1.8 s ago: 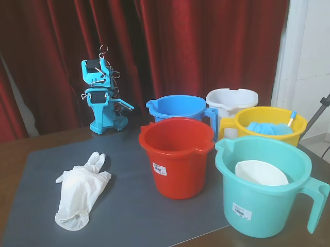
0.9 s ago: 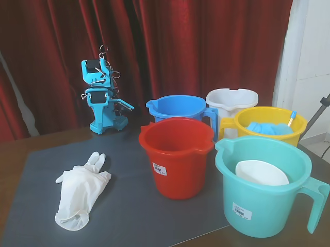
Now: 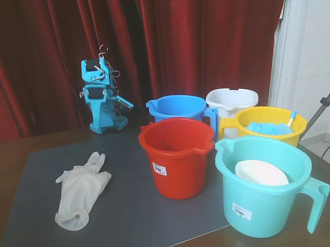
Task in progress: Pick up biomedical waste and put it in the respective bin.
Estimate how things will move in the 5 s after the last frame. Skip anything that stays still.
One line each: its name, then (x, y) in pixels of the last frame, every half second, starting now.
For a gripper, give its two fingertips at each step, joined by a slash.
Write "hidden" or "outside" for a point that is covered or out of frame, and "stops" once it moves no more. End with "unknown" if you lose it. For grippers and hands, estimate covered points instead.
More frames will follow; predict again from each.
white latex glove: (81, 190) (81, 190) (81, 190) (81, 190) (81, 191) (81, 191) (81, 192) (81, 193) (79, 182) (77, 153) (91, 131)
gripper: (100, 133)/(100, 132) (89, 104)/(84, 98) (89, 125)/(71, 130) (95, 133)/(50, 139) (108, 153)/(54, 164) (92, 177)/(37, 189) (93, 193)/(39, 210) (95, 200)/(56, 208) (83, 203)/(82, 203) (65, 166)/(64, 166) (95, 116)/(95, 116)

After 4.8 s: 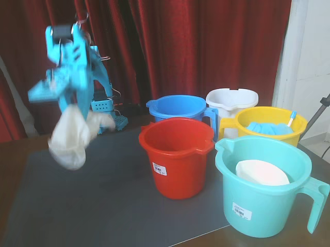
white latex glove: (75, 135) (114, 123) (152, 112) (174, 105) (173, 108) (172, 102) (171, 86) (169, 123) (176, 149) (189, 148) (189, 148)
gripper: (79, 131)/(79, 132) (132, 94)/(132, 95) (159, 92)/(159, 93) (180, 96)/(179, 96) (177, 102)/(176, 102) (174, 102)/(174, 102) (174, 77)/(173, 78) (176, 75)/(164, 86) (189, 81)/(164, 104) (48, 40)/(48, 40) (75, 63)/(75, 63)

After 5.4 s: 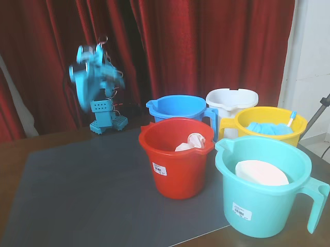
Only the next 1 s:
gripper: (86, 109)/(86, 109) (101, 132)/(101, 132) (107, 132)/(107, 132)

